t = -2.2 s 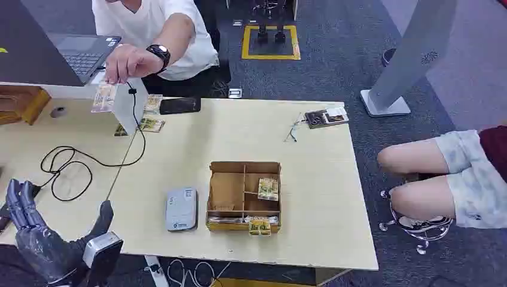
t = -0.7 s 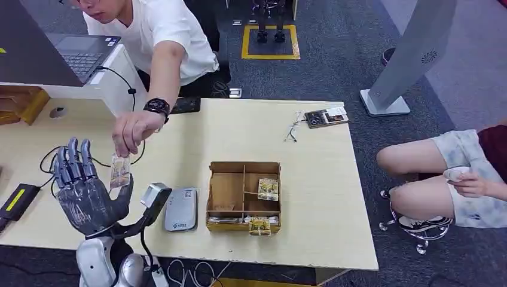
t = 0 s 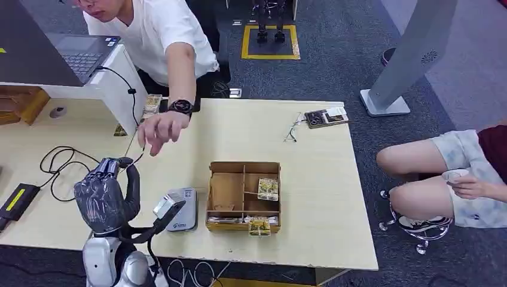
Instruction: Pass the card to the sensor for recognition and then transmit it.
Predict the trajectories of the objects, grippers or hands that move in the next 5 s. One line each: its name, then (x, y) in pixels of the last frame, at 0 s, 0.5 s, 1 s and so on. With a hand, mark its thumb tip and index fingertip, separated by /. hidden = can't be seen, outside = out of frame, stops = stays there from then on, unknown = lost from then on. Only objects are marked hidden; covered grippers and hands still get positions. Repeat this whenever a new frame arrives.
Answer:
pink printed card: (133, 163) (127, 170) (122, 177) (121, 184) (141, 189) (160, 195) (177, 200) (179, 202) (176, 199) (163, 194) (137, 186)
white handheld controller: (457, 177) (468, 175) (478, 173) (484, 172) (472, 176) (461, 180) (450, 184) (445, 189) (443, 193) (445, 190) (453, 181)
robot hand: (130, 166)/(129, 161) (130, 170)/(128, 166) (130, 175)/(127, 171) (133, 180)/(129, 176) (146, 188)/(141, 185) (160, 196)/(153, 194) (172, 204)/(163, 201) (173, 206)/(165, 203) (170, 202)/(162, 202) (158, 197)/(150, 197) (133, 189)/(126, 188)
human hand on the left: (143, 145)/(153, 155) (180, 138)/(189, 146) (218, 131)/(225, 138) (249, 125)/(254, 132) (249, 125)/(255, 132) (249, 125)/(255, 132) (249, 125)/(255, 132) (249, 125)/(256, 132) (250, 126)/(256, 133) (231, 126)/(236, 135) (183, 126)/(187, 139)
human hand on the right: (455, 179)/(448, 184) (467, 174)/(458, 181) (479, 168)/(469, 178) (486, 165)/(474, 177) (473, 169)/(462, 180) (459, 173)/(450, 184) (448, 178)/(439, 188) (445, 184)/(436, 196) (442, 188)/(435, 200) (442, 185)/(436, 196) (449, 179)/(443, 187)

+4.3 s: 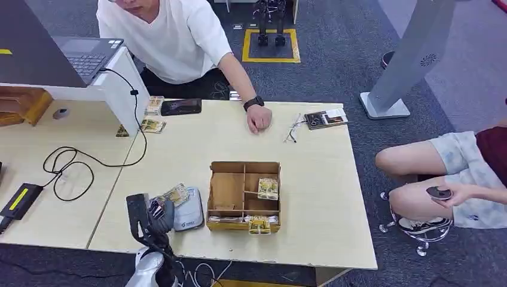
pink printed card: (173, 197) (147, 189) (122, 181) (108, 171) (109, 159) (135, 151) (150, 121) stops
white handheld controller: (441, 193) (449, 185) (458, 176) (460, 164) (452, 147) (457, 147) (483, 155) (502, 153) (500, 148) (491, 148) (485, 148)
robot hand: (168, 201)/(159, 201) (143, 193)/(135, 191) (117, 185)/(111, 182) (104, 175)/(98, 172) (108, 163)/(102, 159) (134, 158)/(107, 136) (146, 161)/(88, 131) (155, 175)/(102, 143) (196, 209)/(162, 173) (218, 231)/(207, 192) (225, 243)/(227, 205)
human hand on the left: (250, 126)/(256, 133) (202, 126)/(207, 137) (155, 127)/(158, 141) (123, 130)/(125, 147) (113, 137)/(116, 155) (143, 133)/(143, 143) (155, 121)/(153, 129) (145, 125)/(148, 133) (140, 125)/(145, 134) (146, 126)/(151, 133) (194, 128)/(199, 135)
human hand on the right: (440, 188)/(433, 199) (446, 181)/(440, 191) (453, 174)/(448, 183) (454, 164)/(449, 171) (446, 149)/(442, 155) (450, 148)/(444, 154) (478, 156)/(469, 163) (502, 155)/(491, 160) (501, 151)/(490, 154) (490, 148)/(479, 150) (483, 146)/(472, 146)

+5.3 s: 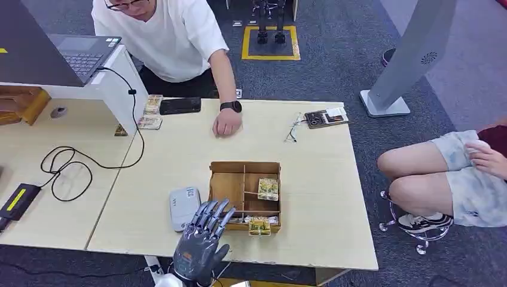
white handheld controller: (479, 147) (466, 156) (463, 163) (466, 162) (468, 162) (466, 163) (465, 163) (465, 163) (466, 163) (469, 161) (472, 160)
robot hand: (227, 246)/(234, 209) (225, 241)/(233, 205) (220, 243)/(227, 205) (218, 237)/(221, 205) (215, 232)/(216, 207) (215, 229)/(216, 213) (214, 226)/(215, 218) (214, 228)/(216, 220) (214, 230)/(212, 200) (220, 234)/(221, 200) (226, 239)/(228, 201)
human hand on the right: (478, 145)/(466, 145) (467, 155)/(454, 155) (463, 163)/(452, 164) (466, 162)/(455, 164) (468, 162)/(457, 164) (467, 163)/(455, 165) (467, 163)/(454, 165) (467, 163)/(454, 164) (467, 163)/(455, 163) (469, 159)/(457, 160) (471, 157)/(459, 158)

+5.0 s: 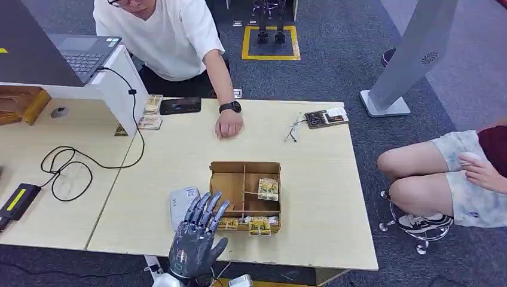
robot hand: (226, 239)/(228, 201) (226, 239)/(228, 202) (219, 238)/(218, 201) (221, 237)/(222, 211) (221, 235)/(222, 213) (217, 230)/(215, 202) (214, 225)/(208, 192) (214, 225)/(207, 188) (219, 233)/(217, 195) (227, 252)/(233, 216) (224, 251)/(235, 215)

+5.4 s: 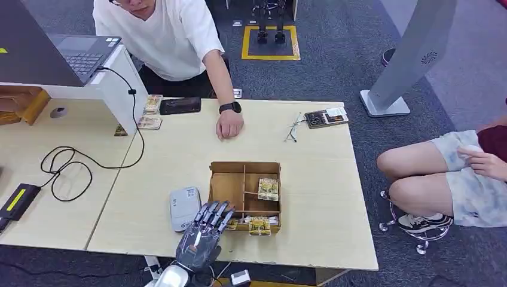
yellow printed card: (224, 224) (224, 223) (224, 222) (223, 221) (223, 221) (222, 222) (218, 223) (215, 225) (207, 213) (193, 181) (181, 151)
white handheld controller: (471, 151) (471, 151) (471, 151) (471, 152) (470, 153) (473, 151) (479, 146) (486, 140) (483, 134) (464, 126) (441, 123)
robot hand: (219, 247)/(234, 210) (218, 243)/(229, 207) (217, 239)/(225, 204) (217, 241)/(226, 205) (218, 244)/(230, 212) (218, 240)/(226, 215) (215, 236)/(220, 217) (211, 232)/(214, 220) (203, 217)/(204, 209) (187, 186)/(189, 178) (174, 156)/(174, 148)
human hand on the left: (217, 131)/(221, 140) (217, 131)/(221, 140) (217, 131)/(221, 140) (217, 131)/(221, 140) (217, 131)/(221, 140) (217, 131)/(221, 140) (217, 131)/(221, 140) (218, 131)/(221, 140) (216, 130)/(219, 140) (212, 129)/(215, 141) (204, 125)/(204, 139)
human hand on the right: (471, 151)/(458, 150) (471, 151)/(458, 150) (471, 151)/(458, 150) (470, 152)/(457, 151) (469, 153)/(456, 153) (471, 151)/(459, 152) (477, 145)/(466, 149) (483, 139)/(473, 147) (479, 132)/(470, 142) (459, 124)/(451, 135) (437, 123)/(431, 133)

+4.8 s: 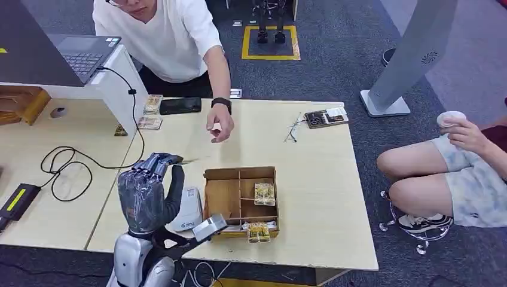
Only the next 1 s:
yellow printed card: (185, 162) (177, 136) (178, 135)
white handheld controller: (452, 121) (425, 128) (423, 125)
robot hand: (177, 167)/(179, 159) (169, 138)/(167, 131) (173, 139)/(172, 132)
human hand on the left: (209, 128)/(212, 141) (196, 122)/(191, 136) (183, 132)/(180, 141)
human hand on the right: (448, 120)/(440, 130) (421, 128)/(417, 137) (417, 125)/(414, 133)

